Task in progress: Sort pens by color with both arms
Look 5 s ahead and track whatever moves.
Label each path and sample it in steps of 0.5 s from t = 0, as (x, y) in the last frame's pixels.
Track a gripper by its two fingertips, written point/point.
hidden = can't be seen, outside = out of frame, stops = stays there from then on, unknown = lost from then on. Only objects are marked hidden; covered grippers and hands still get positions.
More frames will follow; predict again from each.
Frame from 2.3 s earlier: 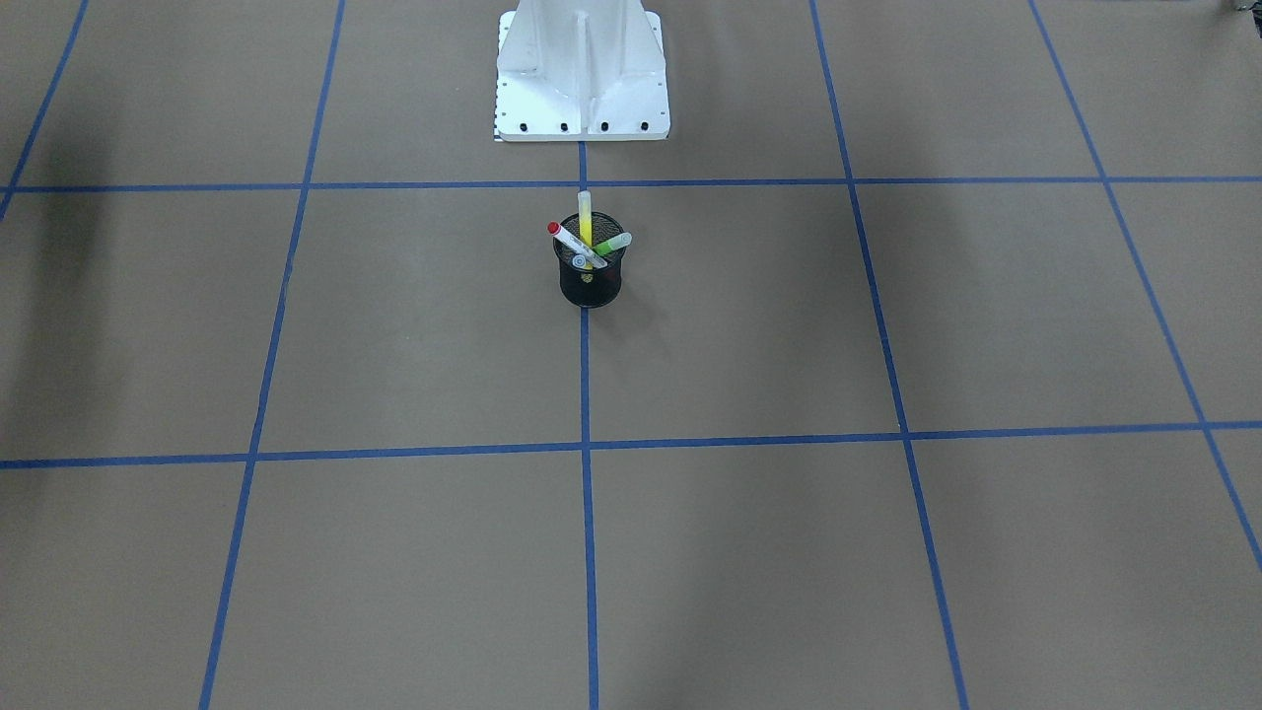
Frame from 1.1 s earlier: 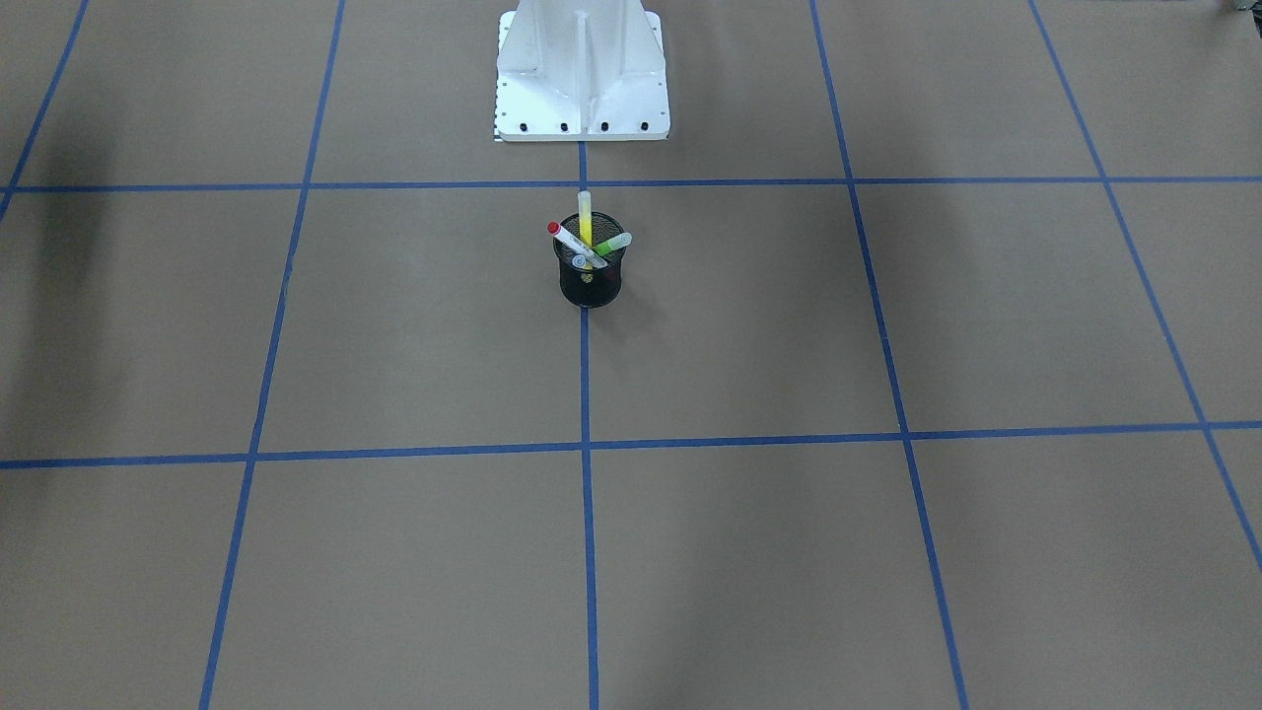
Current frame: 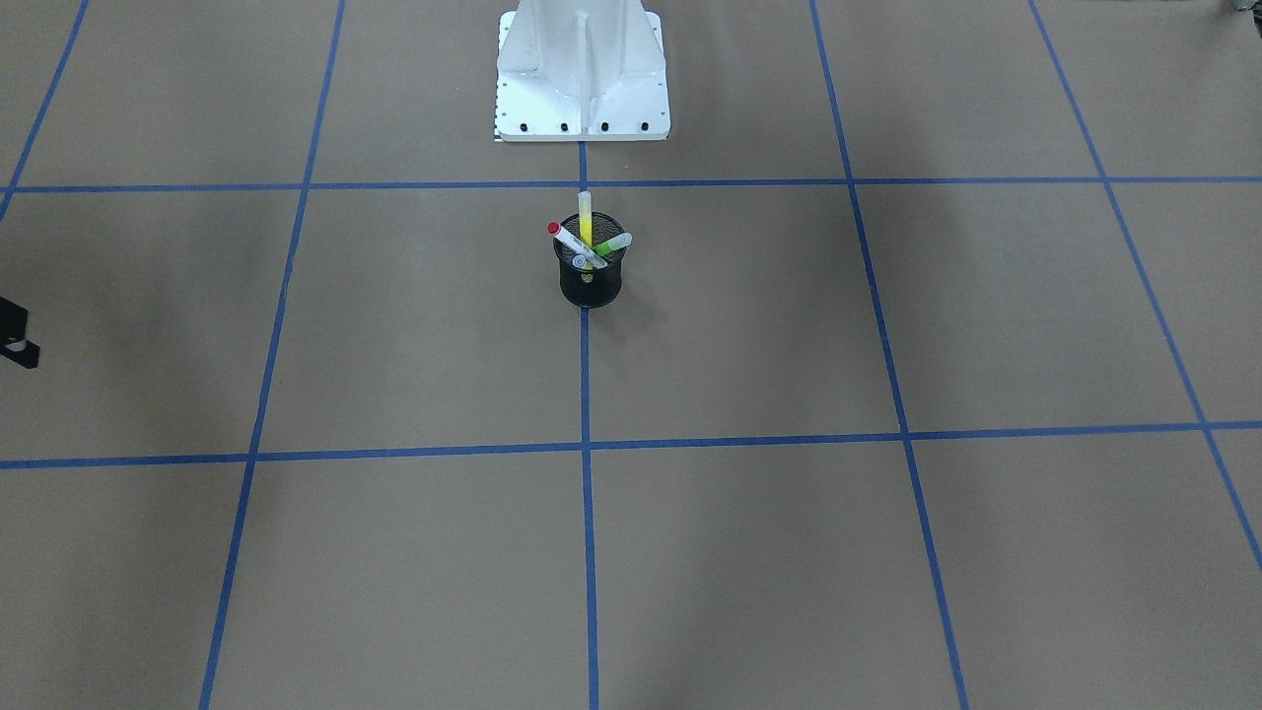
robot's right gripper: (88, 367)/outside (289, 348)/(199, 357) (423, 316)/(336, 323) (502, 299)/(416, 312) (598, 285)/(516, 302) (625, 282)/(546, 301) (614, 272)/(542, 289) (608, 268)/(541, 284) (608, 258)/(550, 271) (600, 258)/(553, 268) (586, 262)/(564, 266)

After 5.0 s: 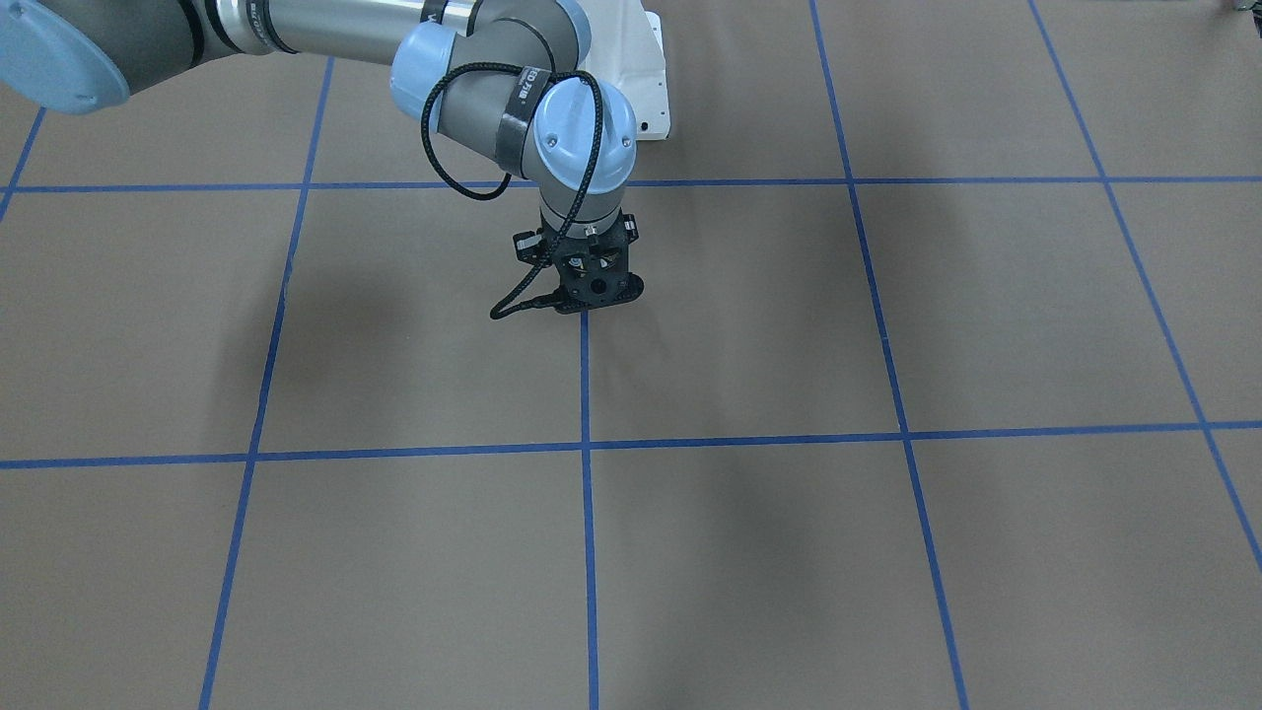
black mesh pen cup: hidden hidden hidden (582, 261) (567, 267) (558, 270) stops
blue pen: hidden hidden hidden hidden hidden hidden hidden hidden hidden (509, 385) (478, 404)
yellow highlighter: hidden hidden hidden (580, 250) hidden hidden (550, 262) stops
robot's right gripper: (586, 262)/(564, 266) (581, 262)/(568, 265) (587, 250)/(574, 252) (573, 245)/(559, 247) (554, 266)/(539, 268) (548, 269)/(532, 271) (514, 318)/(498, 321) (519, 374)/(504, 377) (519, 374)/(504, 377) (512, 370)/(497, 373) (530, 363)/(476, 375)

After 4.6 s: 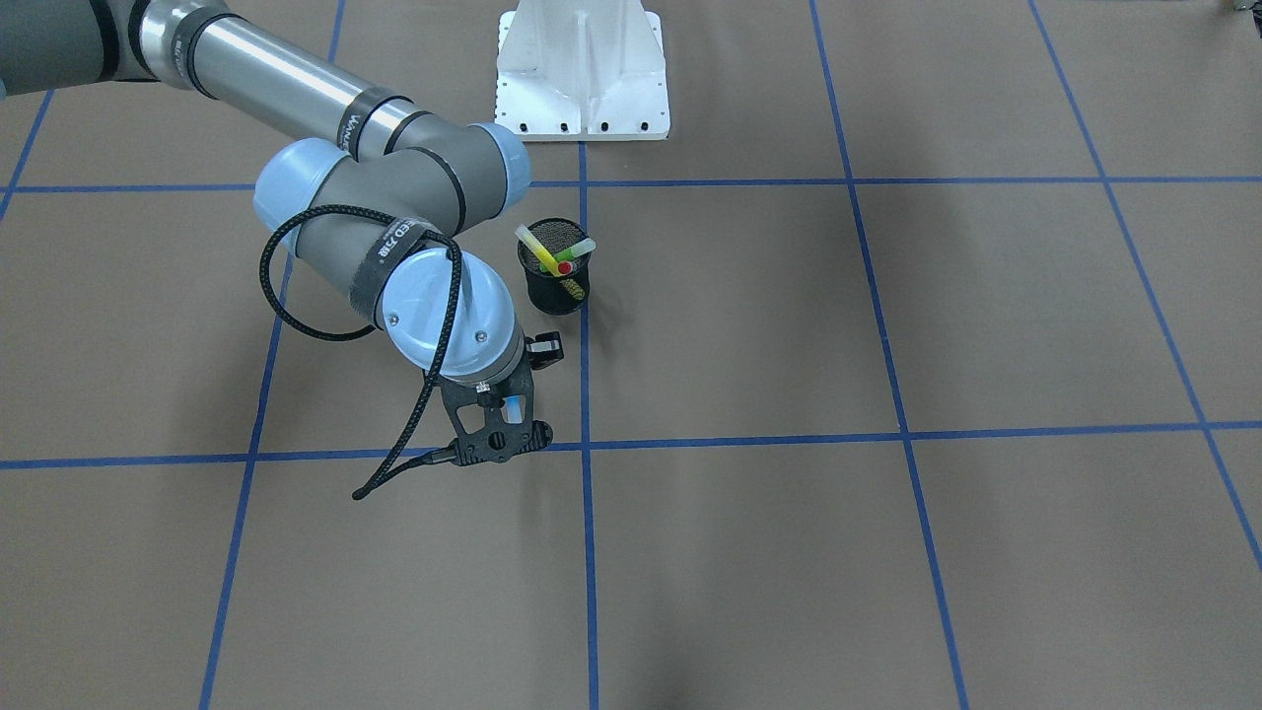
blue pen: (509, 385) (473, 407) (456, 417) stops
robot's left gripper: outside outside outside/(1233, 190) (1098, 243)/(1018, 220) (916, 239)/(836, 228) (797, 245)/(717, 245) (723, 262)/(644, 267) (648, 275)/(571, 284) (597, 279)/(524, 290) (593, 281)/(529, 291) (587, 277)/(528, 285)
robot's right gripper: (513, 369)/(497, 373) (532, 363)/(468, 378) (459, 351)/(376, 375) (350, 348)/(258, 365) (301, 345)/(202, 356) (310, 337)/(211, 349) (320, 327)/(222, 341) stops

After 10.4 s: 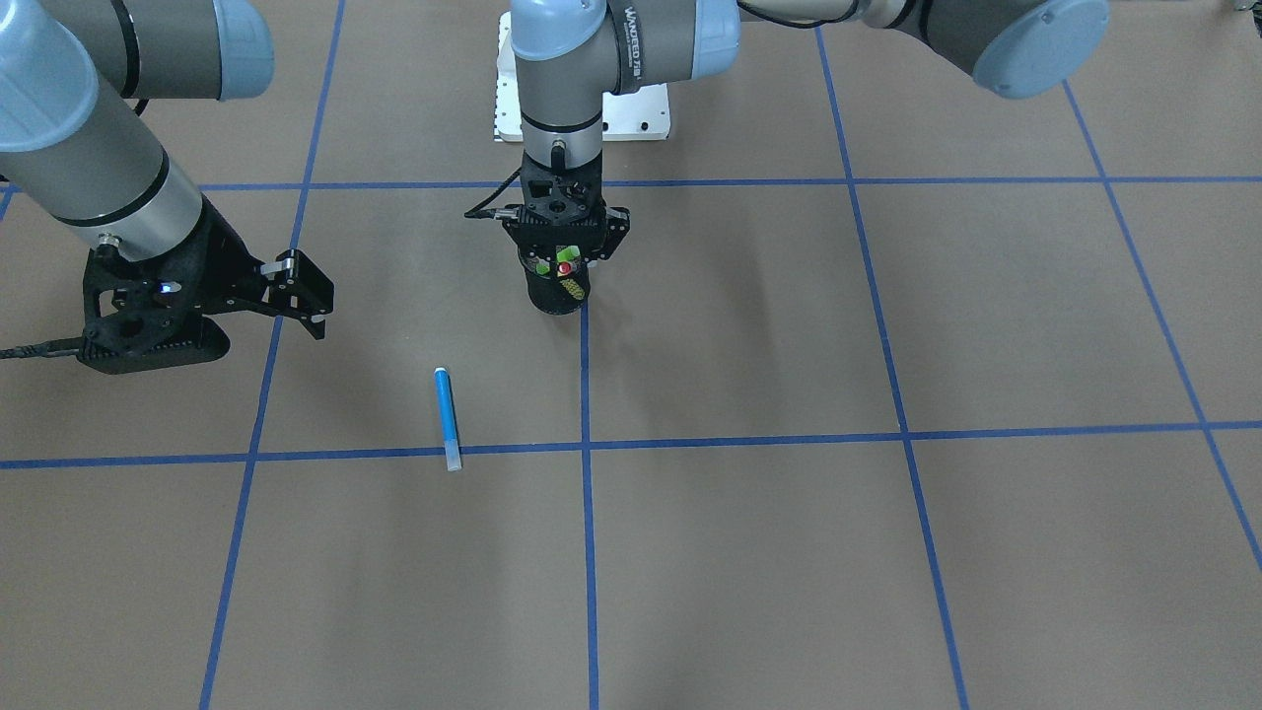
red-capped white marker: (560, 268) (563, 267) (566, 266) (560, 251) (555, 241) (549, 235) (539, 271) (529, 327) hidden hidden hidden
robot's left gripper: (583, 282)/(555, 281) (585, 285)/(560, 284) (581, 286)/(566, 285) (572, 272)/(560, 272) (565, 244)/(551, 243) (554, 240)/(539, 238) (549, 297)/(533, 296) (535, 373)/(520, 372) (530, 394)/(515, 394) (518, 385)/(504, 385) (513, 390)/(500, 390)

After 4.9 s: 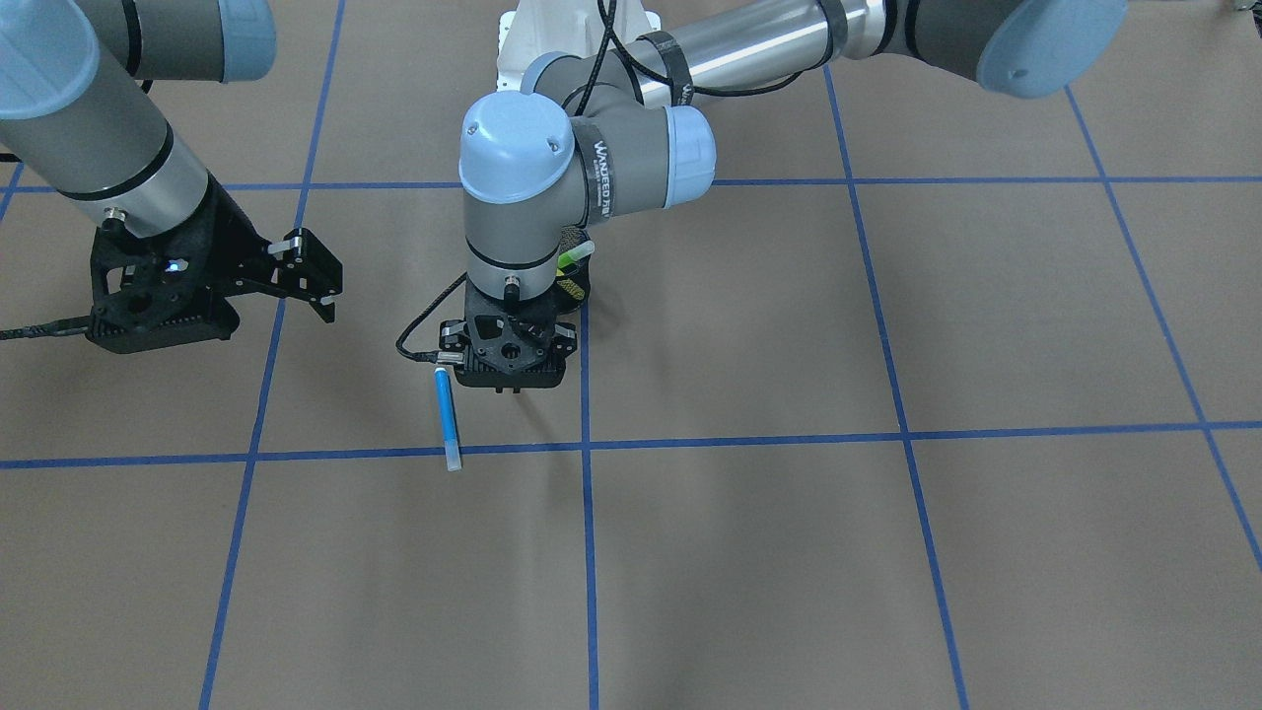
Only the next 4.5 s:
robot's left gripper: (513, 389)/(501, 389) (517, 389)/(488, 389) (536, 359)/(499, 357) (612, 296)/(577, 289) (639, 280)/(606, 272) (673, 265)/(641, 256) (733, 265)/(700, 255) (756, 260)/(722, 250) stops
robot's right gripper: (329, 316)/(234, 332) (330, 316)/(235, 333) (341, 316)/(247, 333) (367, 330)/(274, 343) (377, 339)/(286, 348) (436, 325)/(347, 328) (540, 333)/(458, 311) (589, 318)/(515, 291) (613, 276)/(534, 267) (619, 266)/(550, 238)

